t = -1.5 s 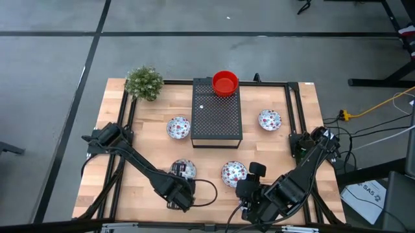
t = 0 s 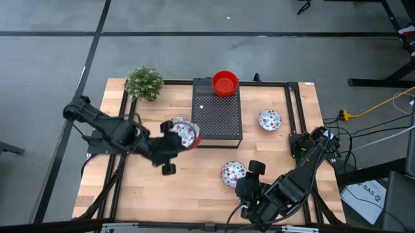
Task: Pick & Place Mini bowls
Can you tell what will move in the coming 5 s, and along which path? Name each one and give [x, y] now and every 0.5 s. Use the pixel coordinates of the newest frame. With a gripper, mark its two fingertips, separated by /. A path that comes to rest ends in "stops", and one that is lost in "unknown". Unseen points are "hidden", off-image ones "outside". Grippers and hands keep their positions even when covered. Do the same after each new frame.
floral mini bowl: [186, 136] [198, 119] [208, 118] [216, 118] stops
robot's left gripper: [187, 149]/[187, 149] [195, 130]/[195, 130] [210, 128]/[210, 129] [212, 129]/[212, 129] [210, 127]/[210, 128] [211, 126]/[210, 130] [214, 127]/[214, 132] [191, 147]/[191, 151] [182, 156]/[181, 160] [174, 150]/[174, 154] [172, 143]/[172, 146]
robot's right gripper: [236, 190]/[238, 180] [236, 188]/[238, 178] [234, 184]/[237, 174] [234, 184]/[237, 174] [234, 184]/[237, 174] [234, 183]/[237, 173] [234, 183]/[237, 173] [233, 181]/[237, 171] [232, 180]/[235, 170] stops

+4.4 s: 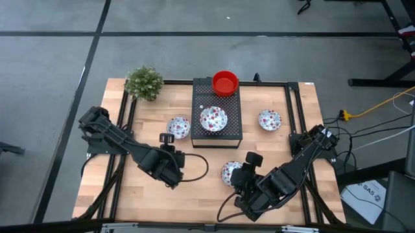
floral mini bowl: [178, 127] [178, 127] [178, 127] [178, 127] [178, 128] [176, 130] [177, 131] [177, 132] [181, 126] [184, 115] [195, 109]
robot's left gripper: [174, 151]/[174, 155] [172, 144]/[172, 148] [177, 139]/[176, 142] [178, 137]/[177, 140] [178, 138]/[177, 140] [177, 142]/[177, 142] [178, 144]/[178, 145] [178, 146]/[178, 146] [183, 140]/[183, 141] [186, 129]/[186, 129] [195, 122]/[195, 123]

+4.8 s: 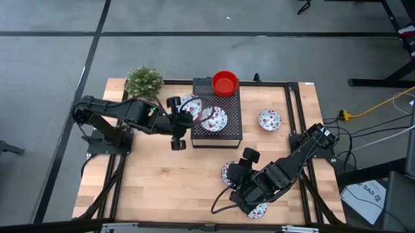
floral mini bowl: [189, 108] [209, 112] [213, 113] [213, 116] stops
robot's left gripper: [191, 122]/[191, 122] [207, 126]/[207, 126] [211, 129]/[211, 129] [211, 127]/[211, 128] [211, 127]/[211, 130] [217, 126]/[216, 131] [198, 147]/[197, 152] [190, 163]/[189, 168] [182, 167]/[181, 172] [178, 167]/[177, 172] [172, 166]/[172, 170]
robot's right gripper: [229, 176]/[232, 166] [229, 175]/[232, 166] [229, 175]/[232, 166] [229, 176]/[232, 166] [229, 176]/[232, 166] [229, 176]/[232, 166] [230, 179]/[233, 169] [226, 185]/[229, 175] [224, 186]/[227, 176] [223, 193]/[226, 184] [224, 187]/[227, 178]

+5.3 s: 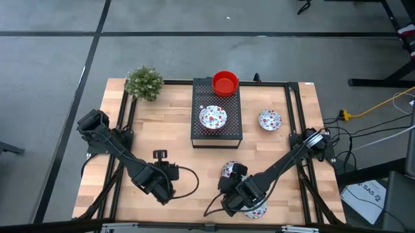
floral mini bowl: [234, 174] [234, 174] [234, 173] [234, 173] [234, 172] [234, 165] [232, 157] [223, 144] [217, 125] [214, 114] [214, 114]
robot's left gripper: [169, 168]/[169, 173] [169, 169]/[170, 173] [182, 172]/[183, 177] [185, 175]/[185, 179] [185, 175]/[185, 179] [185, 175]/[185, 179] [185, 175]/[185, 179] [185, 175]/[186, 179] [186, 170]/[187, 174] [188, 165]/[189, 169] [188, 164]/[189, 168]
robot's right gripper: [225, 188]/[228, 180] [230, 186]/[232, 178] [230, 184]/[231, 181] [230, 183]/[230, 182] [229, 185]/[229, 184] [233, 180]/[233, 179] [230, 173]/[230, 172] [221, 160]/[221, 159] [217, 138]/[217, 138] [212, 122]/[212, 121] [213, 124]/[213, 124]

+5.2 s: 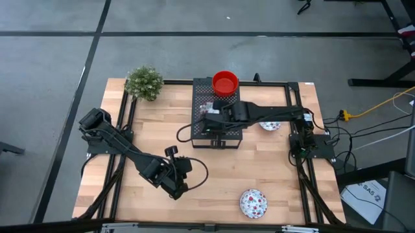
robot's right gripper: [213, 126]/[213, 125] [211, 128]/[211, 126] [211, 128]/[211, 123] [211, 128]/[212, 120] [218, 128]/[220, 119] [228, 146]/[230, 137] [233, 158]/[238, 151] [252, 162]/[258, 156] [269, 147]/[275, 142] [271, 136]/[277, 132] [266, 134]/[271, 129]

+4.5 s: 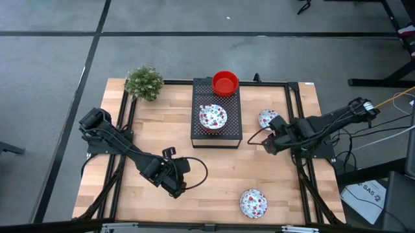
floral mini bowl: [270, 120] [270, 120] [270, 120] [270, 120] [270, 120] [270, 120] [270, 120] [270, 121] [267, 112] [264, 102] [261, 93]
robot's right gripper: [271, 136]/[277, 132] [266, 134]/[271, 129] [265, 132]/[270, 128] [264, 129]/[269, 125] [262, 129]/[267, 125] [262, 129]/[266, 126] [264, 127]/[265, 127] [264, 130]/[264, 130] [264, 120]/[264, 120] [261, 110]/[261, 110] [255, 104]/[255, 103]

